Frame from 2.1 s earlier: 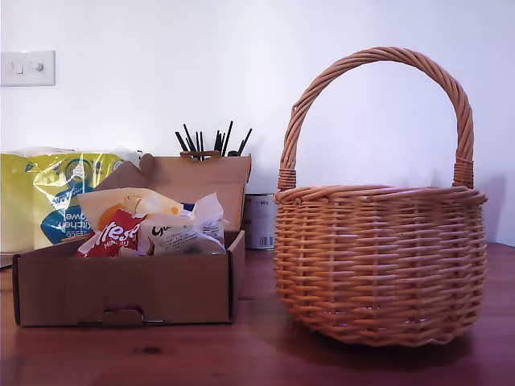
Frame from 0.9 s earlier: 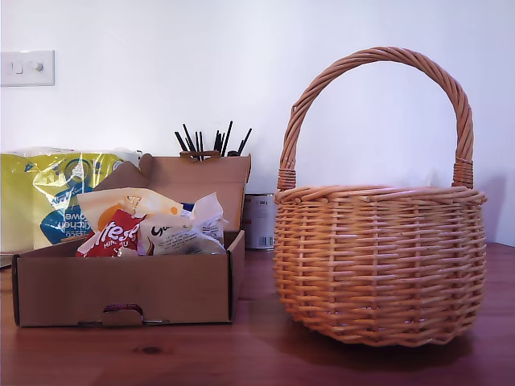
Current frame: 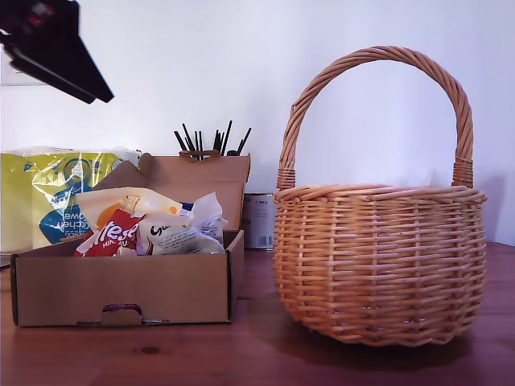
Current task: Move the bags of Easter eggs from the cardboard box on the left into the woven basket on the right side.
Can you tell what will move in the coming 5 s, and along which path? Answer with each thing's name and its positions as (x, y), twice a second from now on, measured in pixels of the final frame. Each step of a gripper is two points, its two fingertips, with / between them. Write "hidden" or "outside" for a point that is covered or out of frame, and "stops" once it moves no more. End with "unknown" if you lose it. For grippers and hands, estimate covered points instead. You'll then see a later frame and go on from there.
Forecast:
red Maltesers bag: (128, 245) (128, 245) (127, 245) (124, 245) (122, 217) (127, 148) (196, 80) (270, 69) (342, 72) hidden hidden
cream Galaxy bag: (184, 248) (184, 248) (184, 248) (182, 247) (176, 247) (172, 246) stops
woven basket: (380, 224) (380, 224) (380, 224) (380, 224) (380, 224) (380, 224) (380, 224) (380, 224) (380, 224) (373, 222) (363, 221)
left gripper: (111, 99)/(91, 101) (129, 187)/(117, 186) (128, 240)/(115, 233) (128, 259)/(117, 252) (127, 228)/(118, 223) (138, 145)/(125, 144) (204, 64)/(182, 76) (277, 48)/(253, 59) (347, 48)/(324, 55) (373, 70)/(351, 75) (369, 107)/(350, 113)

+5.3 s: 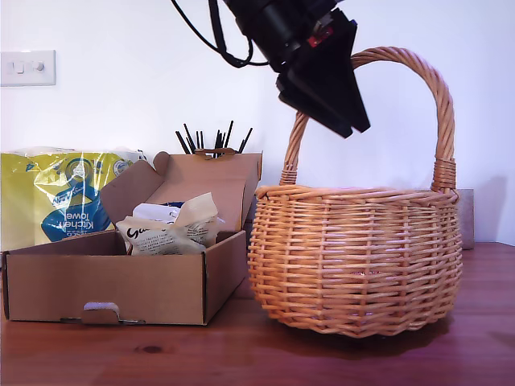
cardboard box: (130, 250) (130, 250) (130, 250) (132, 250) (140, 248) stops
woven basket: (356, 220) (354, 218) (346, 216) (343, 216) (347, 215) stops
left gripper: (367, 129)/(348, 135) (337, 138)/(321, 139) (319, 143)/(310, 142) (295, 133)/(287, 134) (264, 111)/(258, 114) (194, 102)/(189, 106) (167, 124)/(155, 129) (192, 179)/(161, 176) (196, 250)/(168, 244) (193, 266)/(171, 257) (187, 266)/(170, 258)
right gripper: outside (509, 70)/(513, 77) (509, 70)/(512, 77) (509, 70)/(512, 77) outside (510, 71)/(513, 78) (510, 71)/(513, 78) (510, 71)/(513, 78) (510, 71)/(513, 78) (509, 70)/(512, 77) (478, 76)/(484, 86)

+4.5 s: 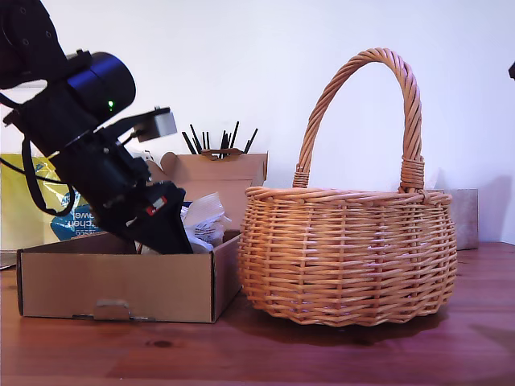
cream Galaxy bag: (181, 245) (180, 246) (193, 208) (216, 146) (257, 88) (316, 135) (314, 195) (311, 208) stops
left gripper: (193, 266)/(171, 257) (187, 266)/(170, 258) (198, 226)/(182, 221) (220, 160)/(201, 159) (260, 99)/(239, 101) (322, 141)/(296, 142) (327, 150)/(286, 152) (288, 113)/(268, 122) (166, 112)/(160, 117) (126, 128)/(118, 133) (154, 115)/(137, 121)
right gripper: (509, 70)/(512, 77) (478, 76)/(484, 86) (465, 67)/(472, 78) (463, 47)/(470, 57) (462, 31)/(468, 41) (473, 28)/(479, 39) (508, 10)/(513, 18) (512, 3)/(513, 11) stops

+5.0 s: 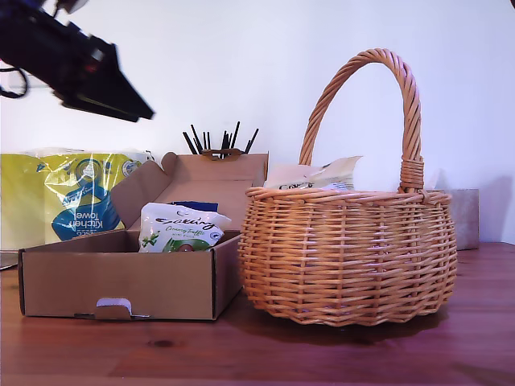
cream Galaxy bag: (311, 208) (311, 208) (311, 208) (311, 208) (311, 208) (311, 208) (311, 208) (311, 208) (312, 224) stops
white and green Galaxy bag: (182, 244) (182, 244) (191, 245) (187, 249) (183, 248) (176, 167) (227, 85) (303, 123) (355, 145) (363, 175) (372, 205)
left gripper: (154, 115)/(137, 121) (177, 195)/(166, 195) (195, 230)/(170, 236) (201, 256)/(167, 261) (198, 262)/(169, 266) (194, 184)/(175, 185) (244, 99)/(221, 103) (321, 129)/(295, 137) (386, 157)/(350, 167) (386, 139)/(349, 155) (386, 122)/(348, 142)

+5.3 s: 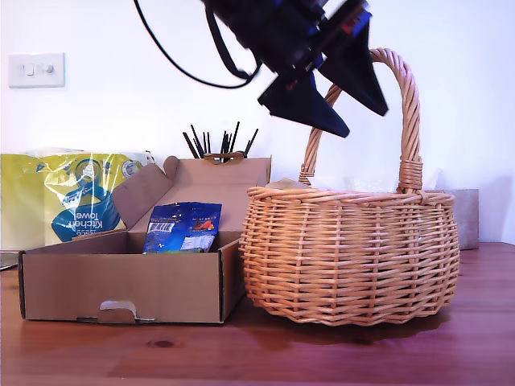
blue mini eggs bag: (181, 241) (181, 241) (181, 241) (181, 241) (181, 241) (181, 241) (181, 241) (184, 243) (188, 244) (196, 246) (206, 250)
left gripper: (385, 112)/(347, 134) (288, 106)/(268, 119) (200, 102)/(195, 106) (147, 99)/(142, 104) (142, 129)/(127, 134) (167, 180)/(138, 187) (192, 232)/(148, 240) (192, 236)/(154, 244) (189, 239)/(159, 246) (194, 247)/(164, 256) (211, 255)/(176, 265)

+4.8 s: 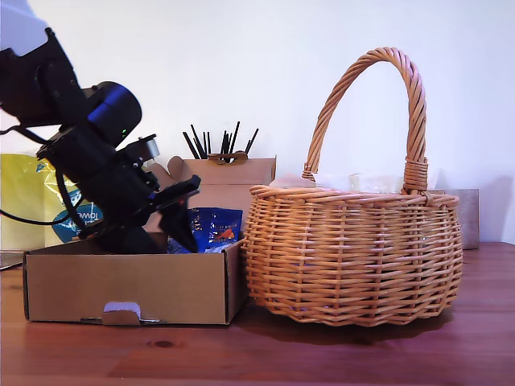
blue mini eggs bag: (200, 248) (211, 252) (203, 254) (190, 240) (176, 171) (246, 116) (320, 144) (353, 166) (343, 171) (316, 175) (317, 175)
cardboard box: (150, 251) (150, 252) (148, 252) (142, 251) (138, 253) stops
left gripper: (196, 252)/(167, 262) (223, 262)/(181, 269) (205, 271)/(167, 275) (188, 253)/(169, 254) (182, 182)/(164, 184) (254, 125)/(231, 135) (331, 165)/(306, 176) (368, 192)/(328, 208) (364, 156)/(311, 178) (308, 100)/(280, 114) (264, 94)/(256, 99)

